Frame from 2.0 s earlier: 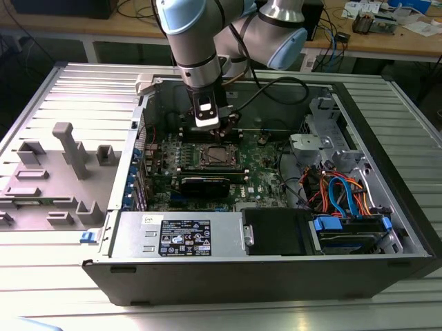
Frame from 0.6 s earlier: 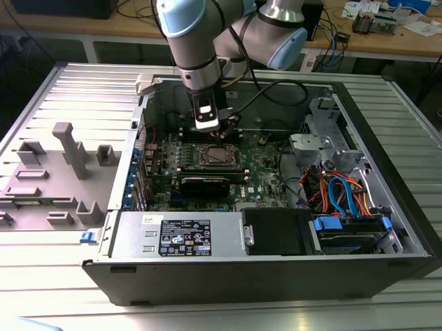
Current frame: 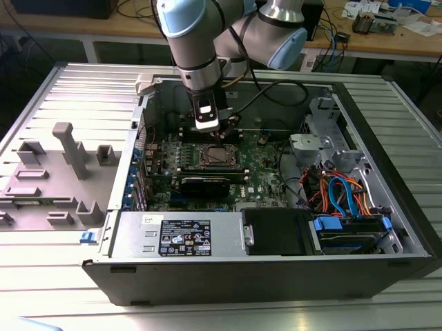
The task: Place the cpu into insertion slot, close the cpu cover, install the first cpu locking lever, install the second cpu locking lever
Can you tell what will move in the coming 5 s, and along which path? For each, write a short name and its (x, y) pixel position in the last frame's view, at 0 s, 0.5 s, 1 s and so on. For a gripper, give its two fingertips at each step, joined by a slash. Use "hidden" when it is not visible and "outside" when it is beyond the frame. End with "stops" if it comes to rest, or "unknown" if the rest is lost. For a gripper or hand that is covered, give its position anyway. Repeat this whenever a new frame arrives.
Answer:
gripper: (221, 144)/(221, 143) (221, 138)/(221, 138) (222, 135)/(222, 134) (222, 134)/(222, 134) (222, 135)/(221, 135) (220, 138)/(220, 138) stops

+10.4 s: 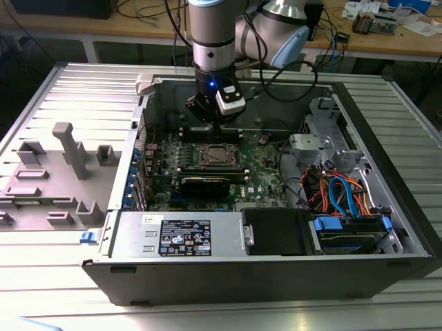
gripper: (217, 135)/(217, 135) (217, 136)/(217, 136) (217, 138)/(217, 138) (217, 141)/(217, 141) (217, 143)/(217, 142) (217, 144)/(217, 144) stops

